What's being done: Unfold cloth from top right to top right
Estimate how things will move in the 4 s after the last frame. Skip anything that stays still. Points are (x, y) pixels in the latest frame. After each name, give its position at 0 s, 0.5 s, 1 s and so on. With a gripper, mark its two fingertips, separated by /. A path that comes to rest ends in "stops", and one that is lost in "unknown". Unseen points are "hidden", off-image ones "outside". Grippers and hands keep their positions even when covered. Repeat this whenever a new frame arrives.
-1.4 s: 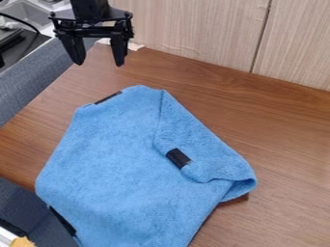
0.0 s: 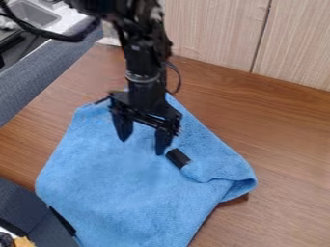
blue cloth: (139, 171) (138, 170) (136, 170) (134, 170) (136, 164) stops
black robot gripper: (123, 140)/(159, 155) (132, 138)/(159, 148) (141, 136)/(158, 142) (149, 133)/(157, 136) (172, 102)/(178, 104) (191, 92)/(196, 93) (203, 100)/(209, 101) (199, 102)/(215, 105) (186, 100)/(218, 105)

